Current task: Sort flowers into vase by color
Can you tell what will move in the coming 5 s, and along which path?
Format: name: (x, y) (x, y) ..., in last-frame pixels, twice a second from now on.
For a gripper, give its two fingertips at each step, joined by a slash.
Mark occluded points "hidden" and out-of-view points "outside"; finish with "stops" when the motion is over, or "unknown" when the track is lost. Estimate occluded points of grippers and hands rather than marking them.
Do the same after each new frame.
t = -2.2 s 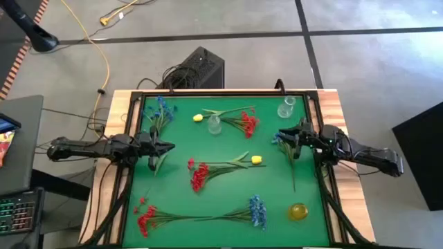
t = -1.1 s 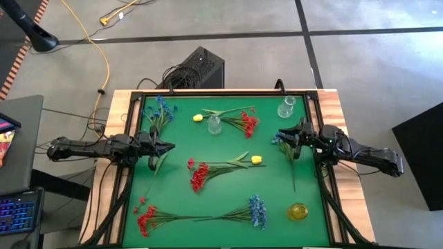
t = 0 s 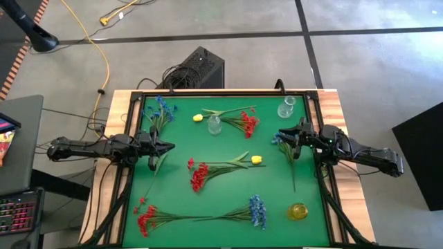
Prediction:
blue flower bunch: (288, 152) (288, 152) (288, 152) (288, 152) (288, 152) (288, 152) (288, 152) (288, 152) (288, 152) (287, 152) (279, 143)
robot's left gripper: (175, 147)/(175, 147) (175, 147)/(175, 147) (174, 139)/(174, 139) (171, 130)/(171, 130) (170, 124)/(170, 125) (178, 122)/(182, 130) (180, 120)/(184, 130) (180, 120)/(184, 130) (181, 124)/(184, 134) stops
robot's right gripper: (278, 135)/(279, 130) (278, 135)/(279, 130) (278, 135)/(279, 130) (278, 133)/(279, 128) (277, 128)/(278, 124) (275, 127)/(277, 123) (289, 145)/(294, 142) (294, 155)/(300, 152) (290, 160)/(300, 157) (286, 164)/(296, 161) (283, 152)/(283, 152)

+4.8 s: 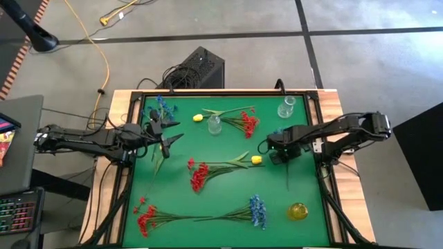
blue flower bunch: (286, 151) (269, 132) (282, 83) (295, 63) (295, 67) (292, 75) (289, 83) stops
robot's left gripper: (181, 124)/(184, 134) (181, 124)/(184, 134) (181, 124)/(184, 134) (181, 125)/(184, 134) (181, 125)/(184, 135) (181, 125)/(184, 135) (181, 125)/(184, 135) (181, 125)/(184, 135) (186, 142)/(186, 152) (175, 128)/(181, 134) (157, 130)/(165, 134)
robot's right gripper: (285, 159)/(289, 157) (277, 140)/(278, 140) (285, 95)/(286, 94) (296, 74)/(297, 74) (295, 78)/(296, 78) (293, 83)/(295, 82) (290, 91)/(295, 90) (290, 102)/(299, 98) (278, 127)/(284, 121) (270, 141)/(274, 133) (260, 151)/(264, 142)

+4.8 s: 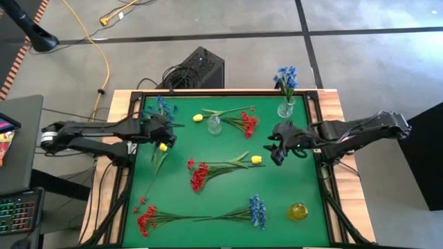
blue flower bunch: (159, 122) (159, 122) (159, 122) (159, 121) (165, 115) (181, 93) (186, 104) (198, 111) (206, 110) (203, 104) (202, 103)
robot's left gripper: (159, 130)/(167, 134) (153, 130)/(161, 133) (154, 133)/(160, 136) (156, 135)/(162, 138) (161, 128)/(161, 128) (177, 111)/(177, 111) (186, 126)/(185, 127) (203, 134)/(203, 134) (206, 130)/(205, 130) (205, 127)/(205, 127) (206, 125)/(206, 126)
robot's right gripper: (263, 147)/(268, 139) (259, 151)/(263, 142) (259, 151)/(263, 142) (259, 151)/(263, 142) (258, 151)/(262, 142) (250, 150)/(253, 141) (226, 141)/(227, 130) (208, 143)/(208, 131) (205, 141)/(205, 129) (204, 135)/(204, 124) (204, 132)/(204, 125)

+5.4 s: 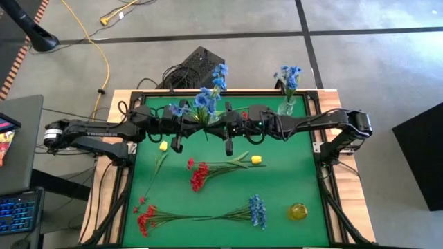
blue flower bunch: (203, 102) (211, 94) (271, 79) (299, 74) (312, 72) (316, 74) (315, 74) (309, 76) (302, 78) (301, 81) (301, 83)
robot's left gripper: (206, 125)/(206, 125) (203, 122)/(203, 130) (191, 110)/(193, 121) (197, 114)/(199, 124) stops
robot's right gripper: (204, 129)/(204, 128) (216, 122)/(216, 122) (263, 103)/(263, 103) (291, 93)/(292, 93) (300, 89)/(300, 89) (299, 90)/(300, 90) (299, 89)/(299, 89) (295, 91)/(295, 91) (291, 94)/(292, 94) stops

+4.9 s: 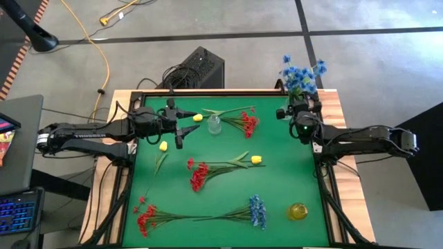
blue flower bunch: (301, 82) (298, 90) stops
robot's left gripper: (197, 115)/(200, 125) (197, 115)/(200, 126) (197, 115)/(200, 126) (197, 116)/(200, 127) (198, 119)/(200, 129) (198, 119)/(200, 130) (199, 123)/(200, 134) (200, 135)/(199, 146) (200, 164)/(195, 176) (217, 196)/(212, 208) (230, 211)/(228, 222)
robot's right gripper: (292, 95)/(295, 94) (289, 95)/(297, 94) (286, 99)/(295, 97) (289, 110)/(297, 107) (294, 122)/(301, 118) (290, 138)/(295, 135) (286, 153)/(291, 150) (276, 167)/(280, 162) (261, 185)/(264, 178) (255, 188)/(255, 180) (259, 195)/(258, 186)

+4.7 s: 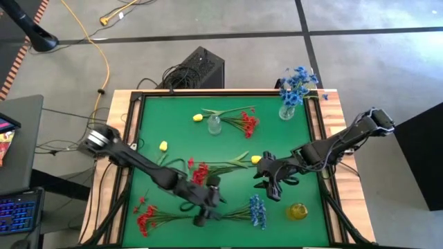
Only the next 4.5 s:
blue flower bunch: (241, 214) (241, 213) (241, 212) (244, 211) (250, 205) (244, 183) (243, 166) (241, 149) (240, 135) (238, 129)
robot's left gripper: (226, 204)/(223, 216) (231, 214)/(230, 225) (226, 207)/(226, 217) (226, 208)/(226, 211) (236, 202)/(236, 202) (222, 178)/(222, 178) (237, 171)/(237, 172) (231, 158)/(231, 158) (231, 151)/(231, 151) (231, 148)/(231, 148)
robot's right gripper: (255, 188)/(255, 179) (263, 201)/(261, 192) (269, 209)/(267, 200) (269, 209)/(267, 199) (270, 208)/(268, 199) (273, 196)/(271, 189) (268, 191)/(268, 183) (243, 182)/(243, 170) (239, 171)/(239, 156) (235, 157)/(234, 143)

